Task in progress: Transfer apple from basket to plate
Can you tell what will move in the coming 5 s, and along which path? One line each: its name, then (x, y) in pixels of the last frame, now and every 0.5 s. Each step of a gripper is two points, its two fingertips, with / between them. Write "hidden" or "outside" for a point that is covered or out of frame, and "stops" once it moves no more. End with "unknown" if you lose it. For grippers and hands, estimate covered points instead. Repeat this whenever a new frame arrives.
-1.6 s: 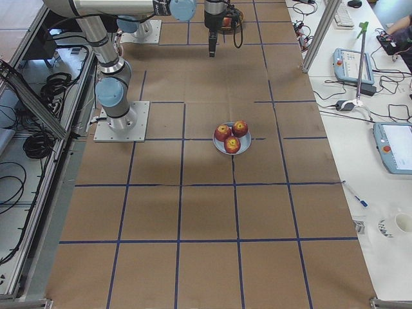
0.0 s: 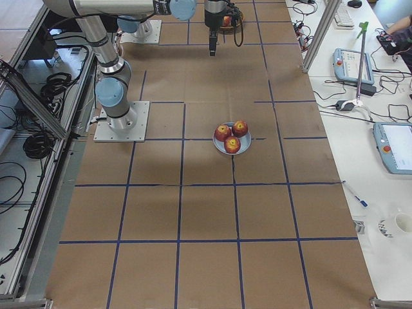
robot's left gripper: outside outside outside/(218, 2) outside/(222, 3) (235, 4)/(231, 10) (231, 11)/(226, 17) (228, 17)/(224, 23) (226, 21)/(222, 26) (226, 22)/(223, 26) (230, 18)/(228, 22) (235, 20)/(235, 25)

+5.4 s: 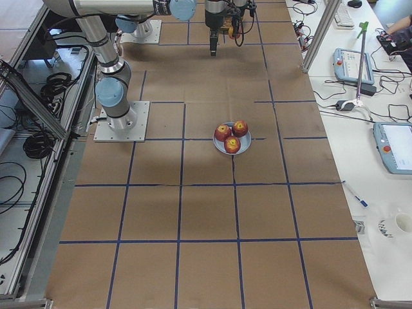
yellow-red apple: (234, 32) (230, 50) (227, 64) (228, 65) stops
robot's left gripper: (235, 34)/(235, 39) (231, 57)/(232, 63) (228, 63)/(228, 69) (229, 64)/(230, 70) (229, 65)/(229, 72) (230, 60)/(231, 70) (233, 33)/(233, 43) outside/(230, 3) outside outside outside
robot's right gripper: (215, 43)/(213, 56) (214, 43)/(213, 56) (214, 43)/(213, 56) (214, 43)/(213, 56) (214, 43)/(213, 56) (214, 43)/(213, 56) (214, 43)/(213, 56) (215, 42)/(214, 54) (217, 42)/(216, 54) (228, 42)/(227, 54) (233, 47)/(232, 58)

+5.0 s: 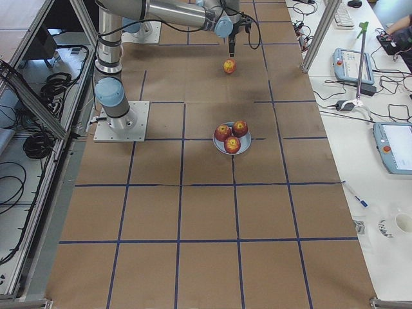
yellow-red apple: (230, 66) (230, 66) (231, 64) (233, 61) (234, 67) (232, 92) (231, 116) (233, 125) (235, 128) stops
robot's right gripper: (232, 47)/(232, 57) (233, 56)/(232, 66) (232, 61)/(232, 71) (231, 64)/(231, 71) (236, 59)/(236, 65) (234, 87)/(236, 95) (231, 113)/(234, 122) (232, 122)/(235, 130) (233, 124)/(236, 133) (233, 122)/(238, 135) (236, 108)/(243, 123)

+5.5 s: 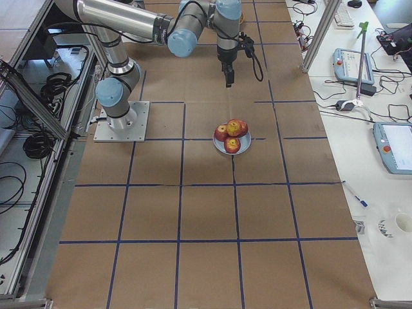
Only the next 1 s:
robot's right gripper: (225, 72)/(228, 87) (213, 50)/(215, 63) (211, 47)/(211, 59)

